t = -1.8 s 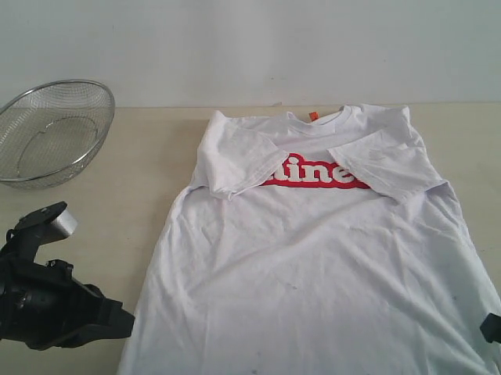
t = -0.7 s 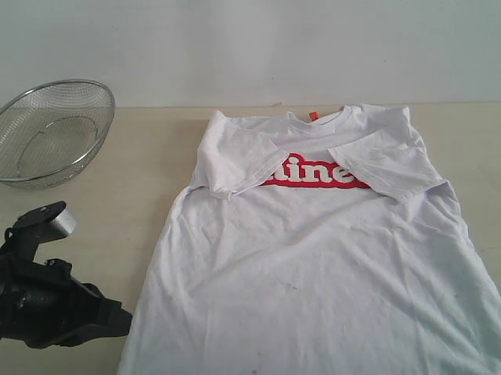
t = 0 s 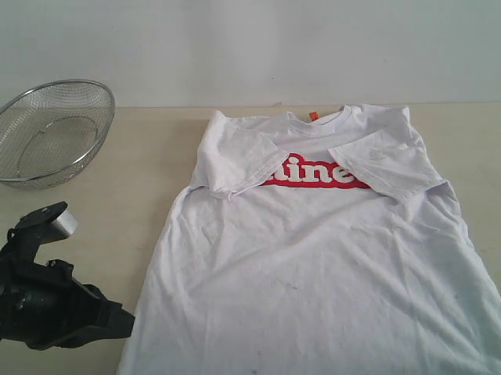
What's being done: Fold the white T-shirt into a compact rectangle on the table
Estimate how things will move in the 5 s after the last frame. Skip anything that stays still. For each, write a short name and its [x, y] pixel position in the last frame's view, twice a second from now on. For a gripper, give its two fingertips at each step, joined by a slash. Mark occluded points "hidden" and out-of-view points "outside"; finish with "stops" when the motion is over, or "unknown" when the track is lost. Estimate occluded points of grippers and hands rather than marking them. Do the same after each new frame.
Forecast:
white T-shirt: [313, 260] [313, 260] [313, 260] [313, 260] [313, 260] [311, 259] [303, 248] [299, 224] [307, 198] [310, 181] [312, 178]
robot's left gripper: [130, 324]/[133, 325] [133, 327]/[136, 327] [135, 325]/[137, 325] [136, 321]/[139, 322] [138, 322]/[140, 322] [138, 322]/[140, 322] [134, 314]/[136, 315] [146, 284]/[149, 284] [146, 238]/[149, 238] [145, 226]/[148, 226] [143, 223]/[146, 223]
robot's right gripper: outside outside outside outside outside outside [438, 311]/[438, 311] [419, 178]/[419, 178] [394, 105]/[394, 105] [392, 106]/[393, 106] [380, 103]/[405, 109]

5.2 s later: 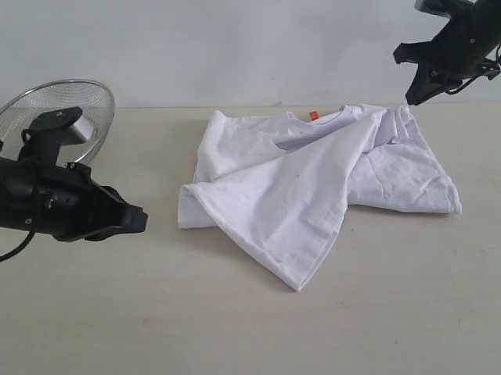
white T-shirt: [312, 178] [312, 178] [312, 178] [312, 178] [313, 178] [314, 177] [315, 172] [313, 166] [312, 163] [310, 161] [307, 159]
robot's left gripper: [143, 222]/[145, 222] [201, 238]/[203, 238] [217, 244]/[242, 240] [229, 248]/[255, 244] [271, 262]/[296, 260] [282, 251]/[285, 251] [286, 227]/[289, 227] [274, 188]/[277, 188] [228, 114]/[230, 114] [218, 95]/[221, 95] [186, 91]/[221, 91]
robot's right gripper: [407, 101]/[407, 101] [407, 181]/[407, 181] [395, 183]/[395, 183] [394, 182]/[394, 182] [394, 182]/[394, 182] [394, 180]/[394, 180] stops

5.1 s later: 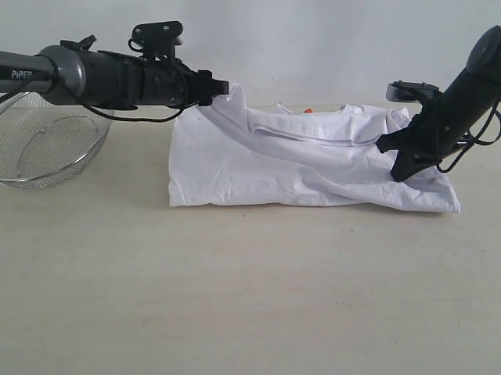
white T-shirt: [306, 159] [306, 159] [306, 160] [305, 165] [302, 198] [296, 262] [294, 262] [294, 262] [295, 261] stops
robot's left gripper: [187, 89]/[218, 89] [221, 89]/[223, 89] [215, 154]/[217, 154] [200, 181]/[202, 182] [180, 235]/[182, 236] [139, 318]/[142, 318] [172, 237]/[174, 237] [188, 267]/[190, 268] [188, 269]/[190, 269] [188, 268]/[190, 269] [198, 210]/[201, 211]
robot's right gripper: [393, 177]/[393, 177] [393, 178]/[394, 178] [401, 178]/[401, 178] [396, 188]/[396, 188] [412, 237]/[412, 237] [441, 309]/[441, 309] [411, 189]/[411, 189] [369, 239]/[369, 239] [367, 205]/[367, 205] [400, 133]/[400, 133] [371, 238]/[371, 238]

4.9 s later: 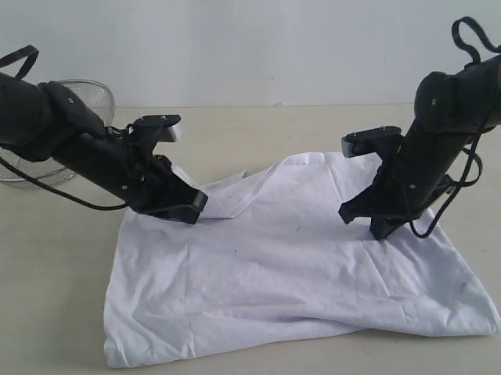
robot's left gripper: [196, 218]/[198, 218] [183, 175]/[186, 176] [149, 151]/[151, 151] [149, 169]/[173, 169] [186, 186]/[192, 187] [165, 174]/[167, 174] [148, 171]/[150, 171] [133, 158]/[161, 160] [169, 154]/[171, 154] [229, 278]/[231, 279] [183, 329]/[185, 330]
robot's right gripper: [375, 234]/[375, 234] [367, 238]/[368, 238] [366, 238]/[366, 238] [366, 238]/[366, 238] [366, 238]/[366, 238] [366, 238]/[366, 238] [366, 241]/[366, 241] [366, 241]/[366, 241] [488, 181]/[488, 181] [443, 209]/[443, 209] [394, 272]/[394, 272]

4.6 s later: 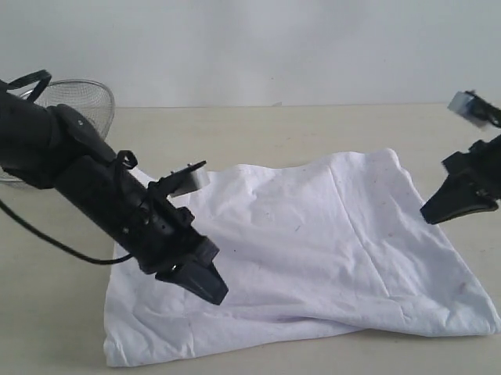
white T-shirt: [290, 255] [290, 255] [290, 255] [290, 255] [284, 241] [282, 247] [282, 246] [277, 242] [271, 242] [266, 241] [263, 239]
robot's left gripper: [226, 294]/[228, 294] [180, 327]/[183, 328] [155, 347]/[158, 348] [154, 346]/[157, 347] [150, 345]/[153, 346] [148, 345]/[151, 346] [147, 344]/[150, 345] [144, 347]/[147, 348] [132, 342]/[135, 343] [117, 287]/[119, 288] [147, 288]/[149, 288]
robot's right gripper: [426, 216]/[426, 216] [388, 275]/[388, 275] [426, 282]/[426, 282] [450, 280]/[450, 280] [457, 238]/[457, 238] [436, 219]/[436, 219] [393, 238]/[393, 238] [411, 189]/[411, 189] [494, 182]/[494, 182] [458, 256]/[464, 257] [414, 280]/[441, 285]

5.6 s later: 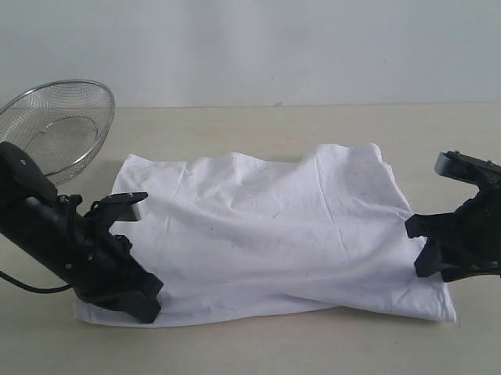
robot's left gripper: [156, 316]/[158, 317] [155, 316]/[157, 316] [155, 316]/[157, 317] [153, 317]/[155, 318] [153, 317]/[155, 318] [153, 317]/[155, 318] [153, 317]/[155, 318] [152, 318]/[155, 318] [152, 318]/[155, 318] [146, 323]/[149, 324] [145, 324]/[148, 324]
robot's right gripper: [415, 271]/[439, 276] [422, 269]/[431, 271] [413, 246]/[413, 246] [417, 245]/[421, 245] [411, 265]/[438, 269] [398, 272]/[421, 277] [397, 280]/[400, 281] [423, 241]/[424, 241] [433, 253]/[467, 252] [415, 215]/[416, 215] [402, 253]/[402, 253]

